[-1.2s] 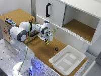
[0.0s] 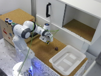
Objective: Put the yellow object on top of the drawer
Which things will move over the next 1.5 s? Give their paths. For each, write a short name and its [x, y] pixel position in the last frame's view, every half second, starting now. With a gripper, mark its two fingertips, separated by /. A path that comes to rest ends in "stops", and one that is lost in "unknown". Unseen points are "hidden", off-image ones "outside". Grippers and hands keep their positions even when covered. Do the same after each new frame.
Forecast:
small yellow object: [48, 43] [47, 42] [46, 38] [42, 31]
gripper: [49, 42]/[46, 40] [48, 41]/[47, 40] [47, 36]/[46, 35] [42, 26]/[40, 25]

